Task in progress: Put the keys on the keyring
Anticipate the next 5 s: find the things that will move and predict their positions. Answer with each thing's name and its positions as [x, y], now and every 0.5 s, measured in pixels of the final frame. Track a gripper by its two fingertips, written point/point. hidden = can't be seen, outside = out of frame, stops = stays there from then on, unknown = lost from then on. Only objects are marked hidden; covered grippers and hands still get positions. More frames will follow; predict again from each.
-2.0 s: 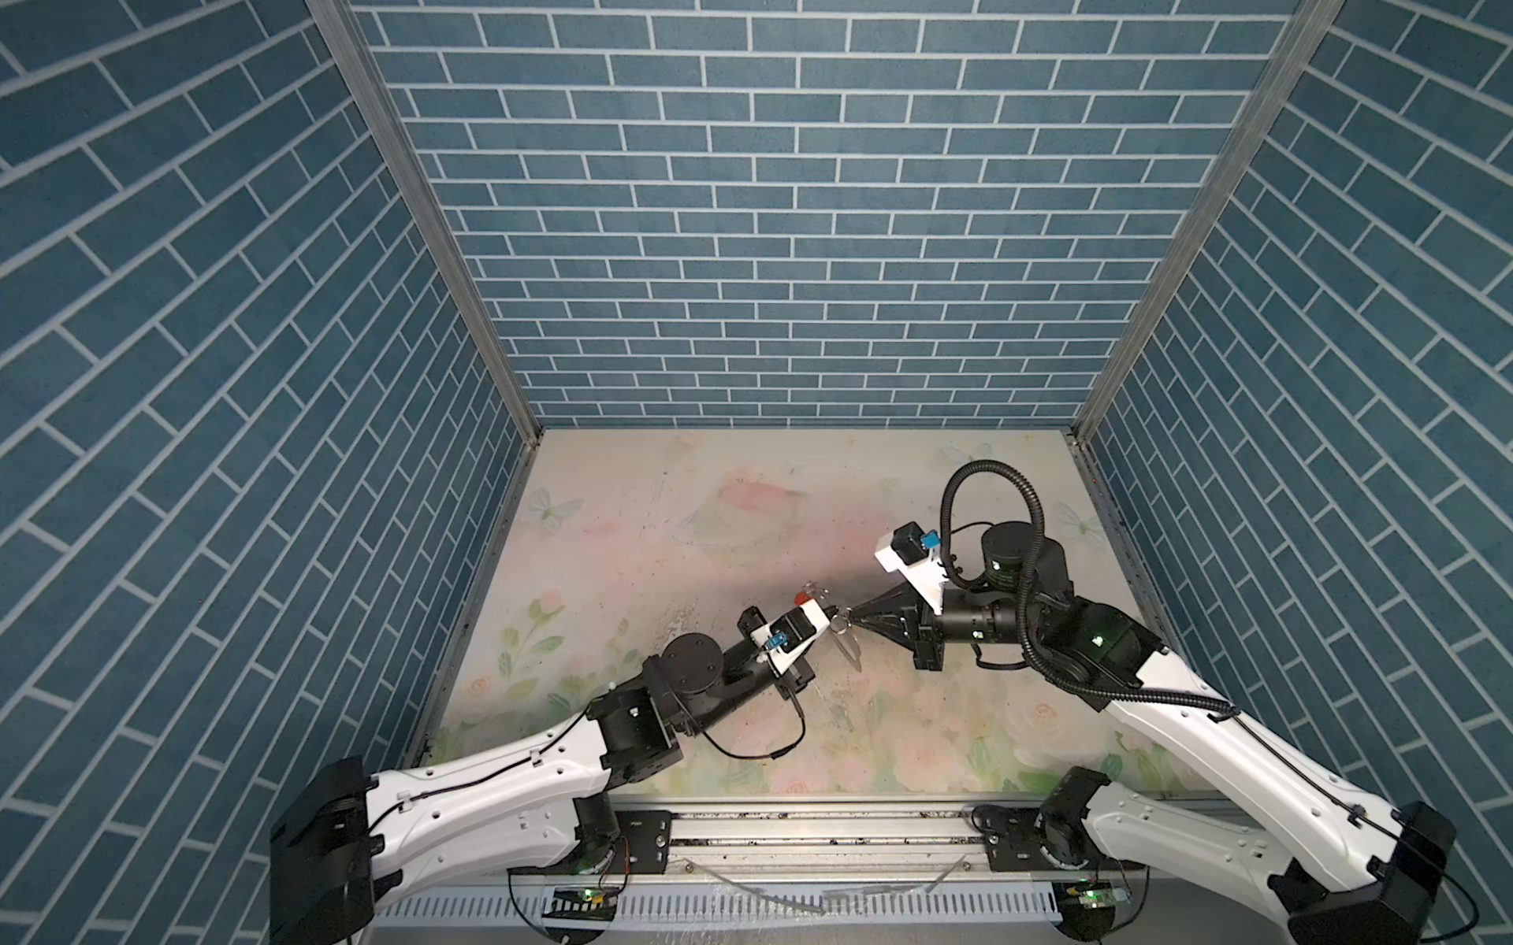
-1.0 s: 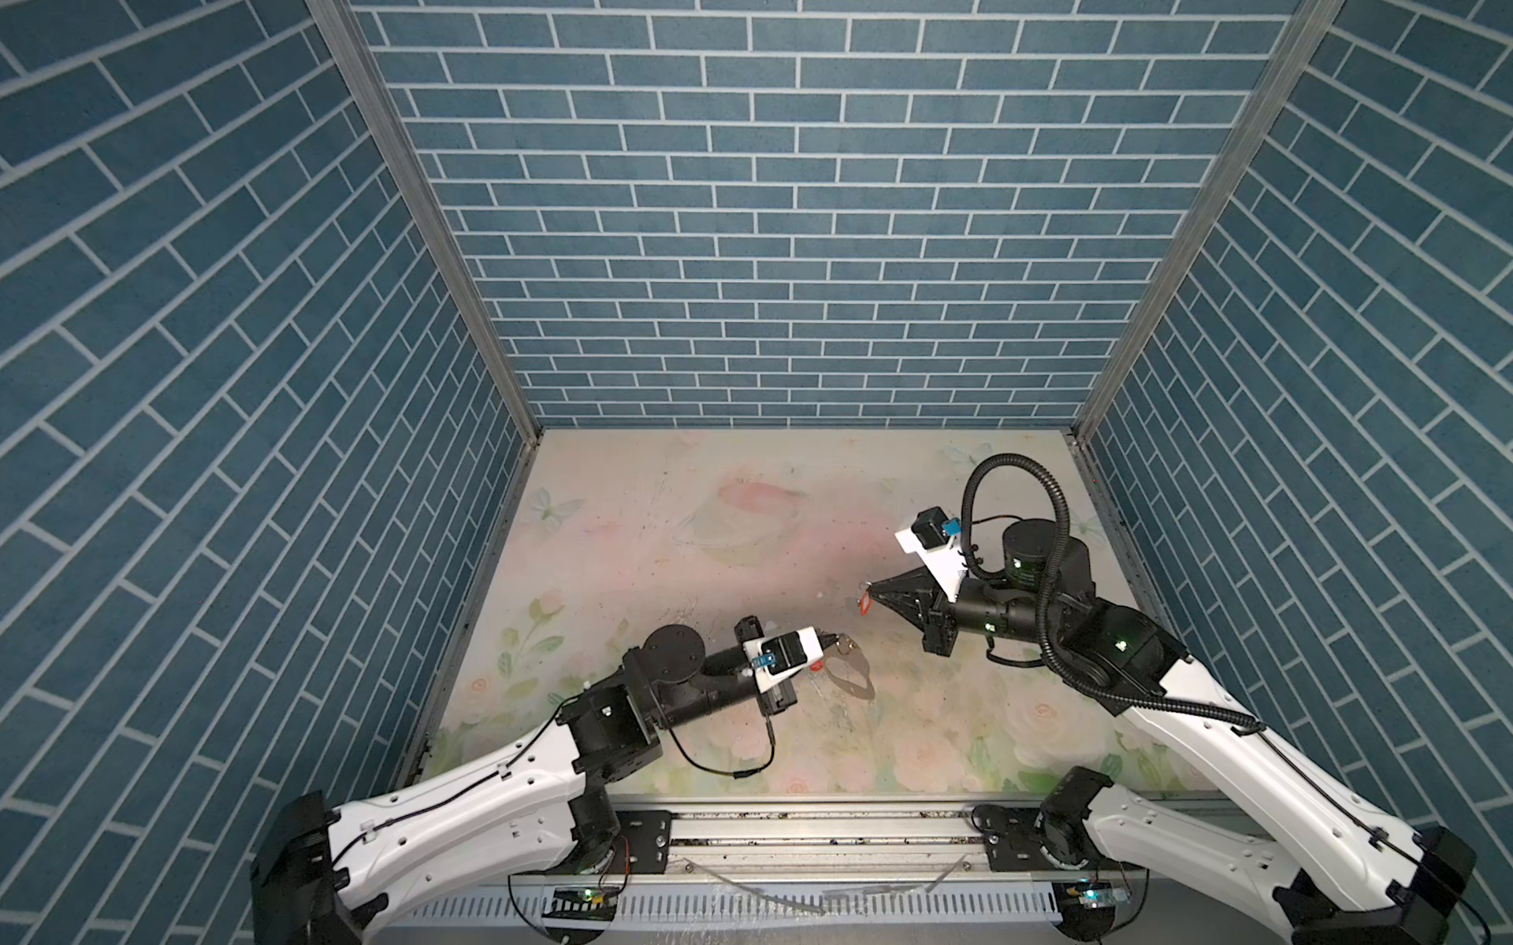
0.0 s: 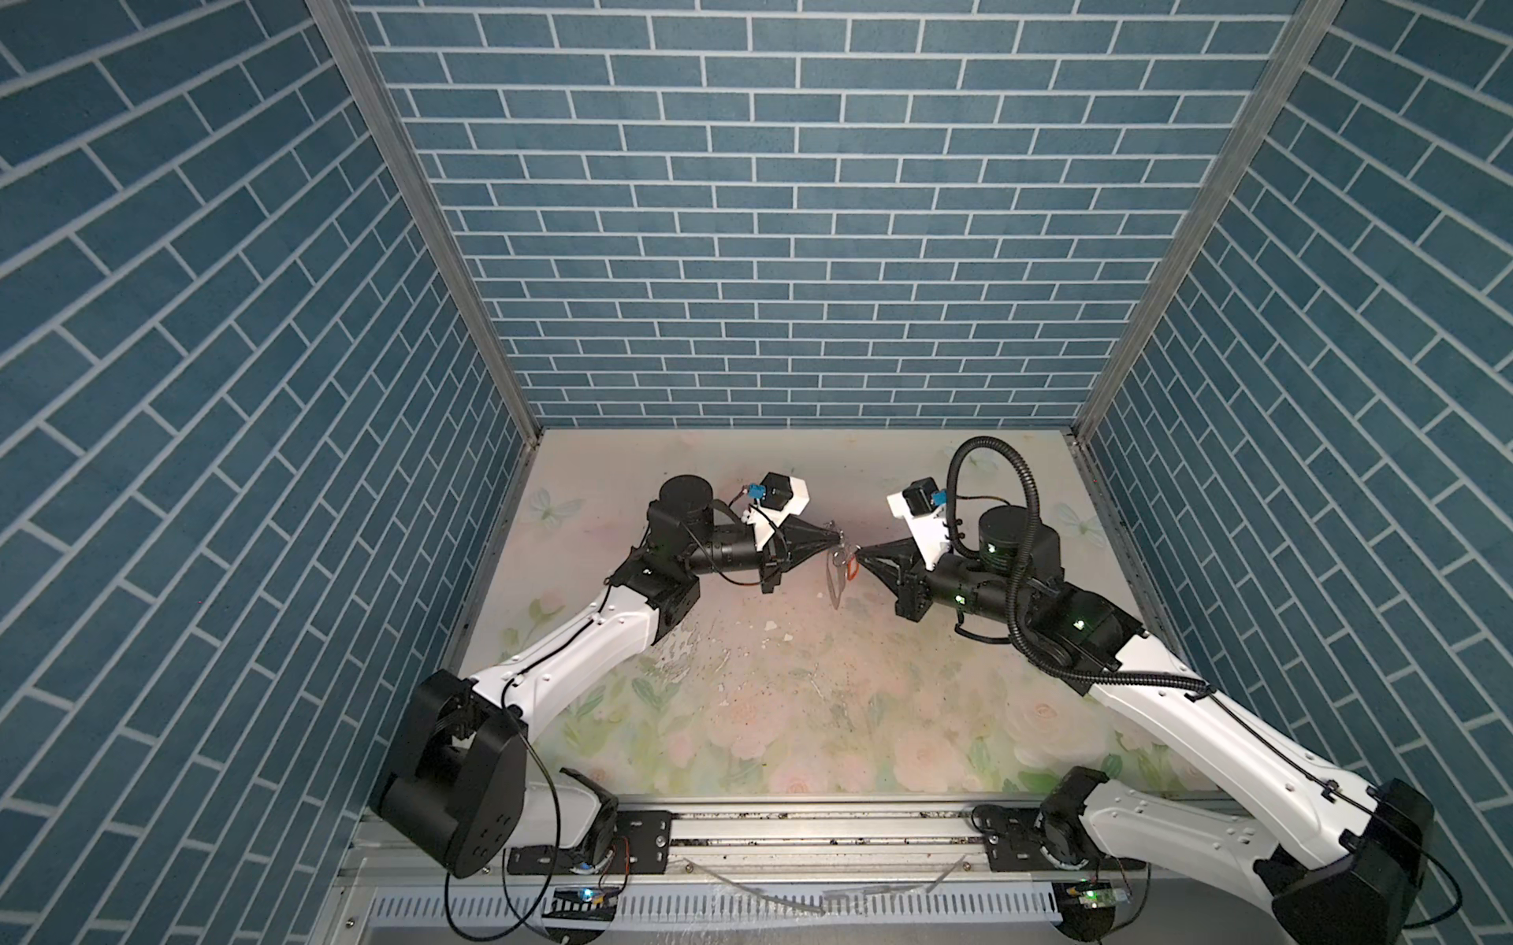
metal keyring holder: [835, 572] [840, 572] [846, 572] [849, 575] [848, 579] [847, 579] [851, 577] [852, 581] [840, 576] [842, 554] [844, 531]
red-headed key: [844, 565] [843, 559] [838, 561] [830, 571] [825, 571] [825, 565] [825, 568] [828, 573] [833, 563] [826, 550] [826, 522]
robot's left gripper: [838, 538]/[838, 538] [839, 533]/[839, 533] [839, 533]/[839, 533] [839, 533]/[839, 533] [840, 537]/[840, 537] [841, 542]/[841, 542] [841, 543]/[841, 543] [843, 545]/[843, 545] [843, 542]/[843, 542] [839, 519]/[839, 519] [837, 491]/[837, 491]

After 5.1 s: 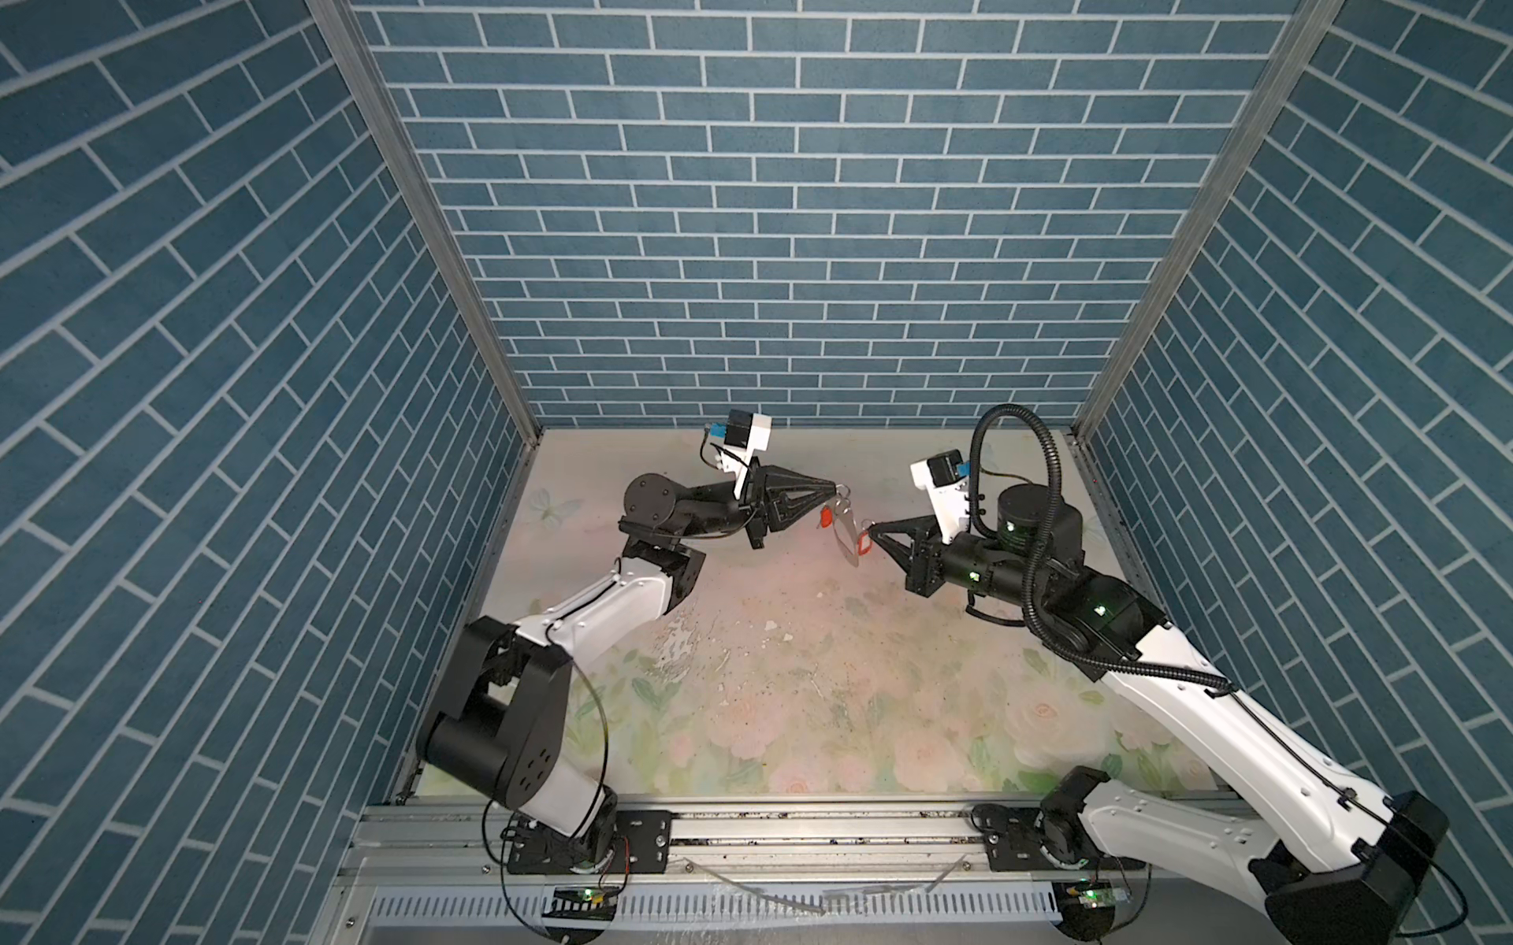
metal keyring holder: [844, 527] [844, 566] [845, 601] [853, 619] stops
red-headed key: [827, 515] hidden hidden hidden hidden hidden [814, 601] [810, 598] [806, 598] stops
red-headed key: [865, 543] [878, 542] [885, 548] [864, 582] [856, 593] stops
robot's left gripper: [833, 488]/[833, 488] [841, 501]/[841, 502] [834, 578]/[834, 578] [839, 607]/[839, 607] stops
robot's right gripper: [871, 530]/[871, 530] [886, 510]/[886, 510] [899, 530]/[899, 530] [876, 565]/[876, 565] [860, 586]/[860, 586] [867, 584]/[867, 584] [860, 590]/[860, 590] stops

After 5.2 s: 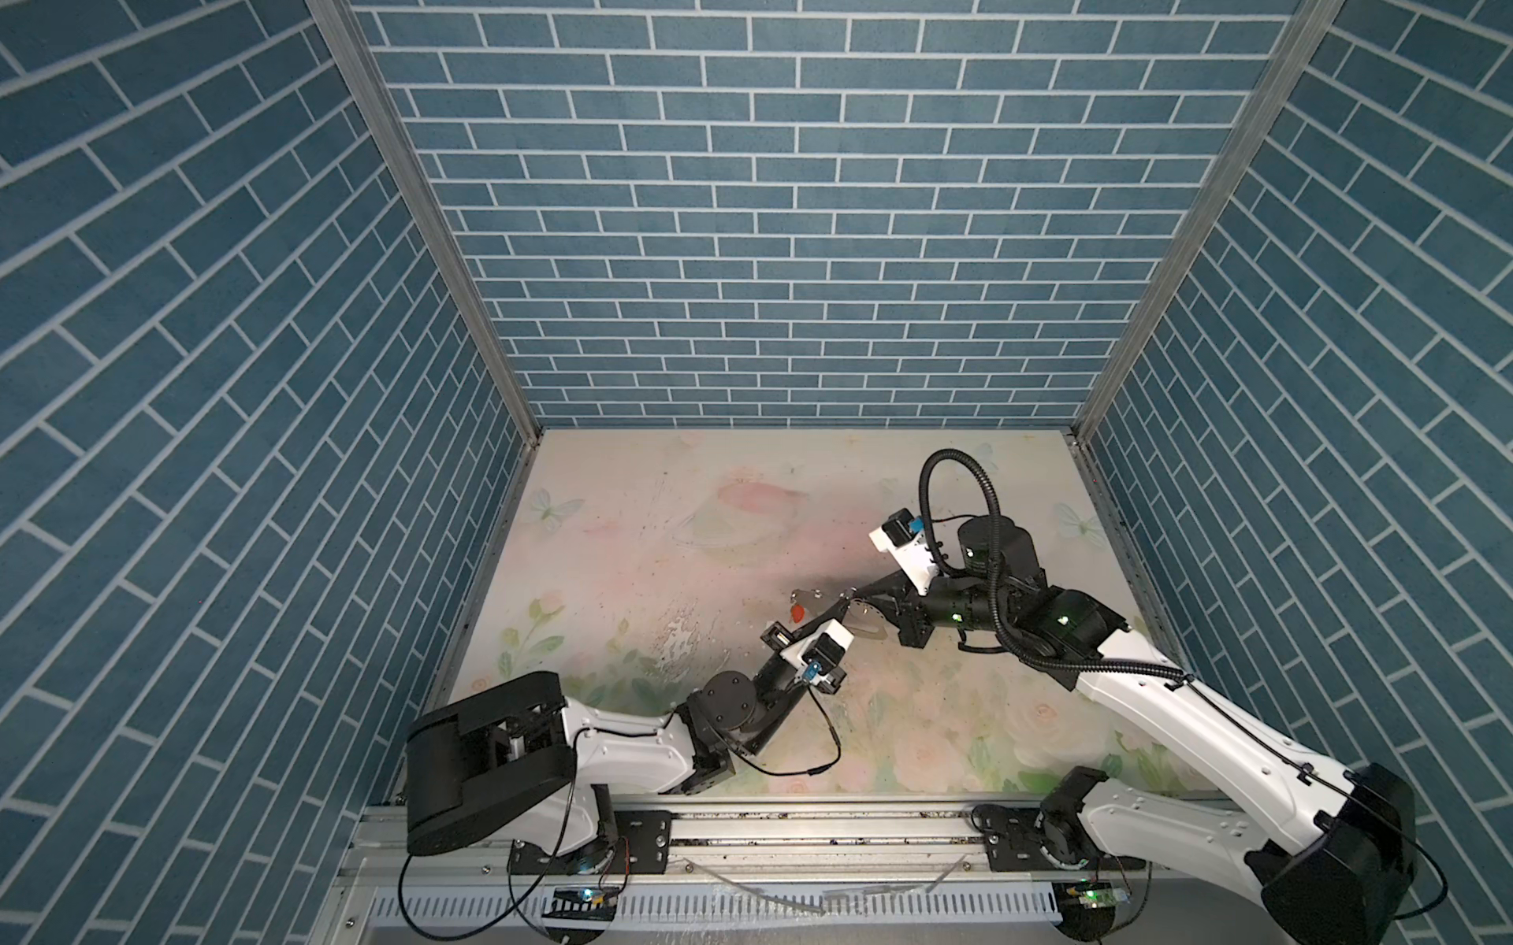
metal keyring holder: [856, 617] [850, 621] [843, 625] [844, 620] [845, 604] [847, 590] [852, 587] [855, 575] [851, 567] [847, 558] [843, 551]
red-headed key: [799, 610] [795, 615] [791, 620] [795, 615] [805, 598] [817, 582] [840, 569] [846, 566] [843, 559] [840, 552] [837, 546]
red-headed key: [851, 595] [848, 601] [845, 606] [848, 599] [856, 588] [862, 577] [859, 564] [865, 573] [859, 562] [853, 552] [848, 544]
robot's left gripper: [848, 603]/[848, 603] [842, 611]/[842, 611] [839, 617]/[839, 617] [829, 611]/[829, 611] [825, 580]/[825, 580] [838, 556]/[838, 556] [849, 548]/[849, 548] [850, 533]/[850, 533] [843, 512]/[843, 512] stops
robot's right gripper: [856, 595]/[856, 595] [851, 601]/[851, 601] [849, 603]/[849, 603] [843, 605]/[843, 605] [850, 595]/[857, 587] [865, 575]/[873, 568] [862, 550]/[870, 543] [865, 553]/[870, 547] [872, 548]/[878, 540] [858, 527]/[866, 515] [849, 526]/[854, 518]

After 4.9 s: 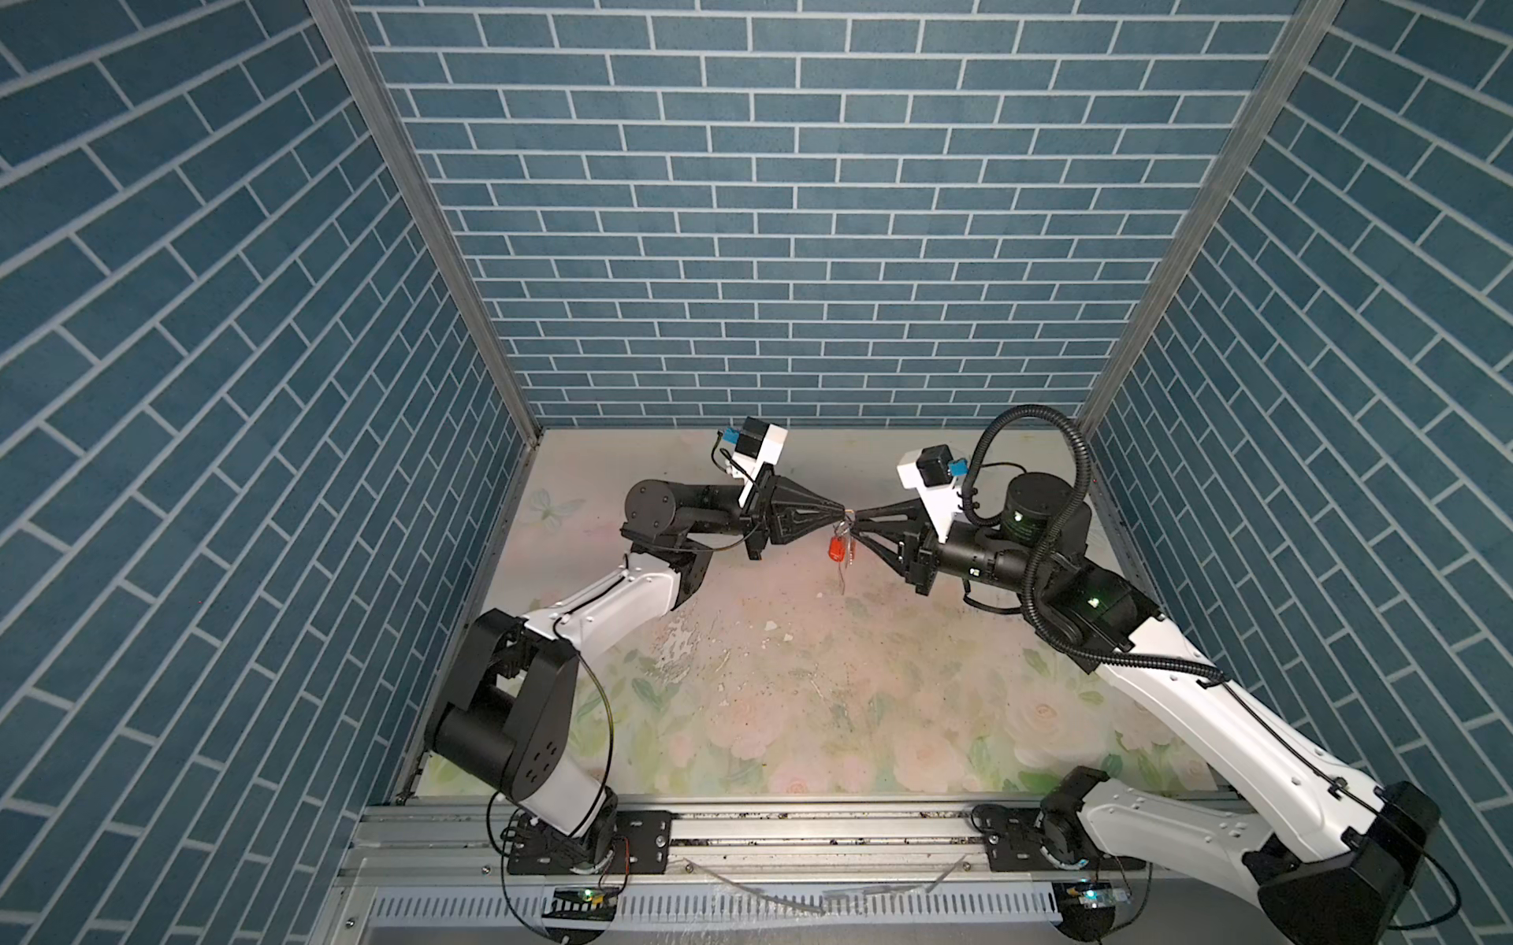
metal keyring holder: [844, 550] [837, 553] [830, 556] [826, 562] [831, 582] [835, 603] [839, 618] [839, 613] [839, 608] [836, 600] [829, 588]
red-headed key: [837, 546] [836, 547] [835, 547] [835, 552] [835, 570] [835, 588] [834, 603] [832, 603] [829, 604] [827, 605] hidden
red-headed key: [849, 543] [846, 546] [844, 548] [842, 554] [844, 573] [845, 592] [847, 606] [849, 601] [852, 596] [853, 593] hidden
robot's left gripper: [841, 511]/[841, 511] [841, 512]/[841, 512] [839, 511]/[839, 511] [825, 495]/[823, 511] [827, 510]/[832, 528] [830, 560]/[835, 578] [841, 564]/[845, 581] [851, 580]/[851, 580] [849, 576]/[849, 576] [847, 560]/[847, 561] [844, 551]/[845, 551]
robot's right gripper: [850, 526]/[856, 517] [846, 522]/[849, 517] [839, 525]/[840, 523] [838, 530]/[838, 529] [846, 568]/[847, 567] [847, 588]/[847, 588] [846, 592]/[846, 591] [850, 591]/[850, 591] [852, 589]/[853, 582] [849, 573]/[850, 569] [832, 571]/[833, 568]

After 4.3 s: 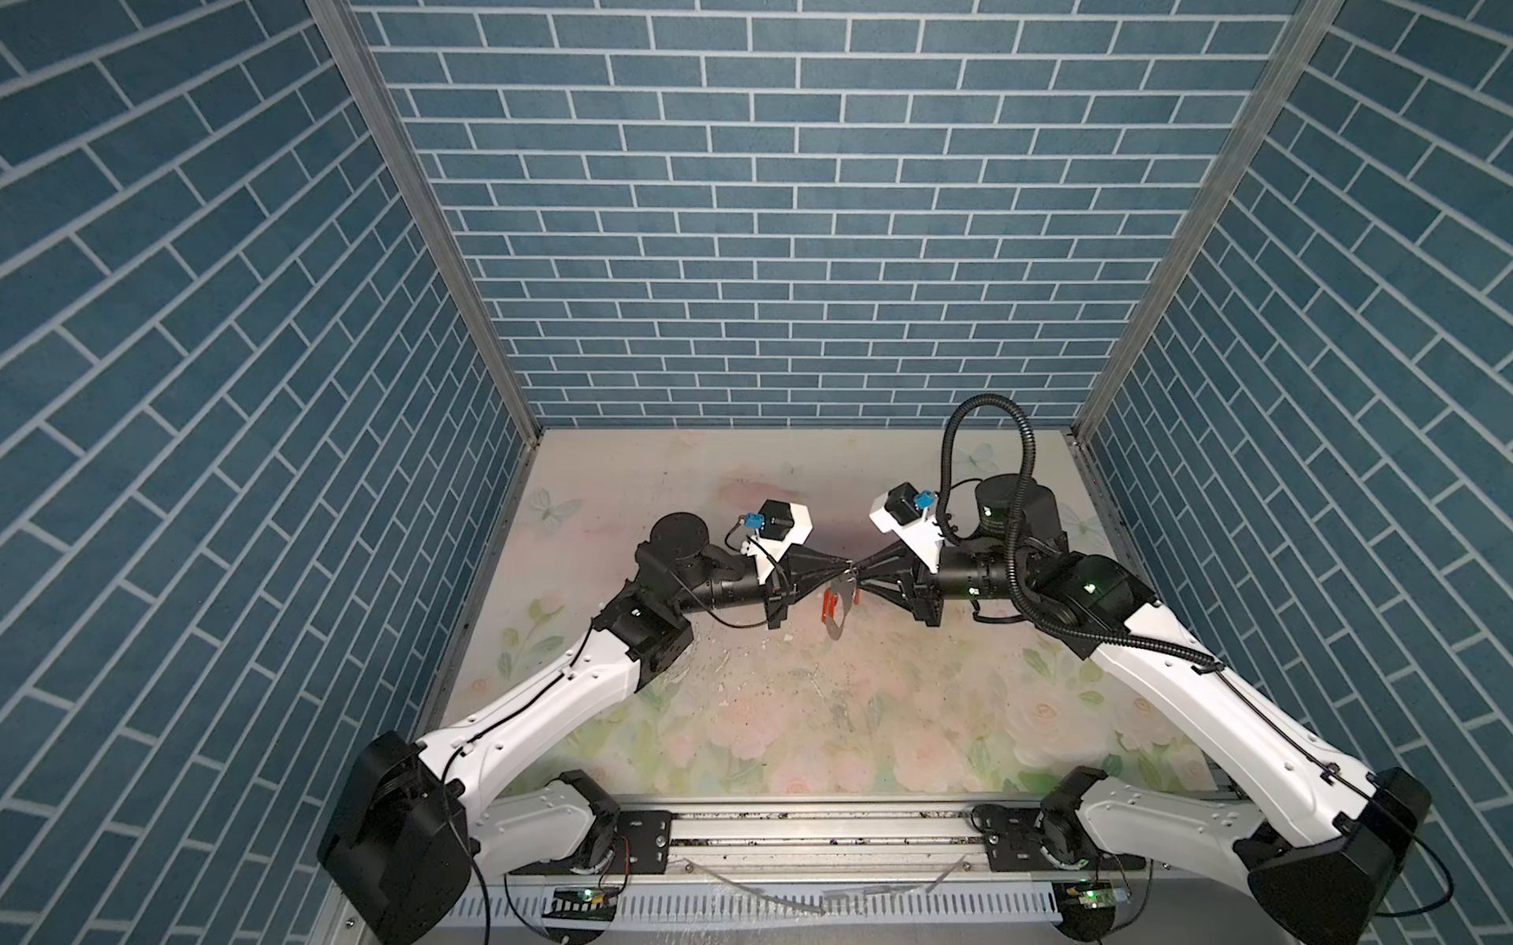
metal keyring holder: [839, 605] [832, 593] [824, 581] [833, 572] [843, 571] [839, 574] [832, 576] [836, 579] [838, 581] [831, 581] [824, 577]
red-headed key: [827, 605] hidden hidden [844, 555] [848, 551] [844, 557] [839, 565] [829, 567] stops
red-headed key: [853, 593] hidden hidden [851, 562] [855, 555] [852, 558] [846, 565] [835, 567] stops
robot's left gripper: [848, 564]/[848, 565] [844, 555]/[844, 555] [844, 545]/[844, 545] [834, 534]/[834, 534] stops
robot's right gripper: [851, 580]/[853, 572] [838, 571]/[839, 568] [826, 564]/[828, 562] [848, 579]/[855, 563] [870, 560]/[876, 550] [857, 543]/[862, 535] [854, 541]/[860, 532] [852, 545]/[858, 535] [843, 545]/[848, 536] [838, 548]/[840, 542] [833, 545]/[834, 541]

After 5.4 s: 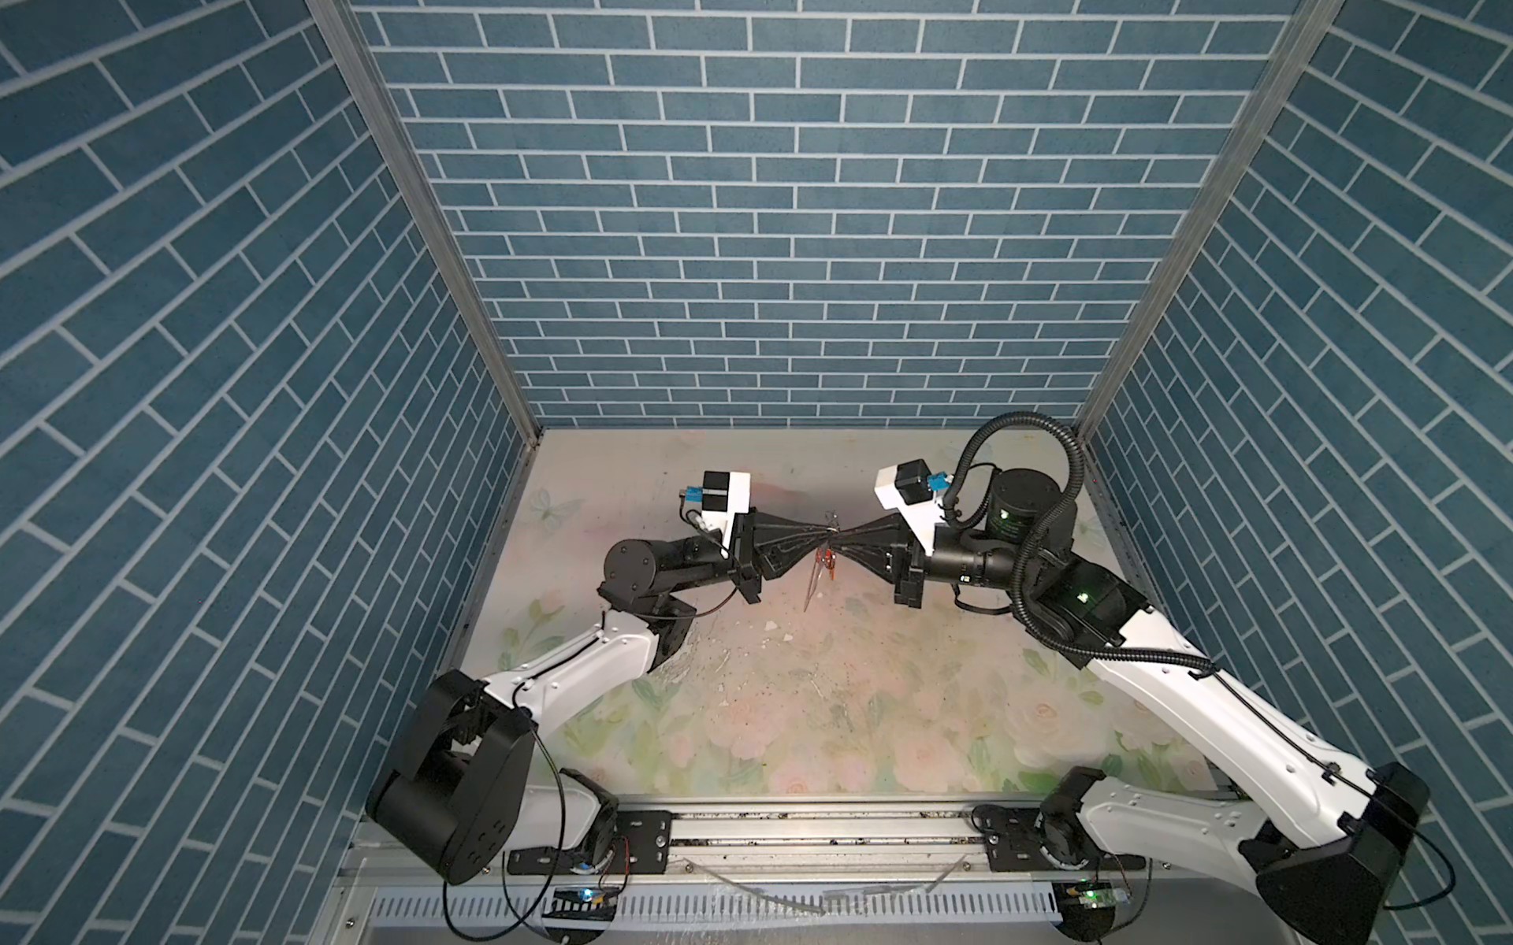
metal keyring holder: [818, 569] [820, 605] [829, 619] [837, 633] [835, 643] [835, 636] [836, 628] [837, 621] [831, 613] stops
red-headed key: [825, 555] [818, 588] [826, 605] [835, 621] [835, 631] [832, 624] [830, 618] [827, 612] [826, 600] [825, 588] [799, 593]
red-headed key: [830, 560] [830, 591] [837, 607] [844, 624] [844, 631] [840, 624] [836, 618] [832, 612] [831, 601] [830, 591] [801, 593]
robot's left gripper: [828, 533]/[828, 533] [821, 519]/[822, 539] [824, 536]/[831, 553] [830, 580]/[835, 595] [840, 585]/[845, 600] [847, 596]/[847, 597] [844, 589]/[845, 589] [838, 575]/[838, 575] [833, 565]/[833, 565] [827, 562]/[827, 563] [818, 564]/[819, 564]
robot's right gripper: [830, 543]/[830, 542] [830, 570]/[830, 569] [840, 596]/[840, 595] [845, 609]/[845, 608] [844, 611]/[844, 610] [845, 608]/[846, 608] [846, 598]/[846, 597] [841, 586]/[843, 581] [837, 580]/[838, 578] [831, 575]/[831, 575] [824, 578]/[824, 578]

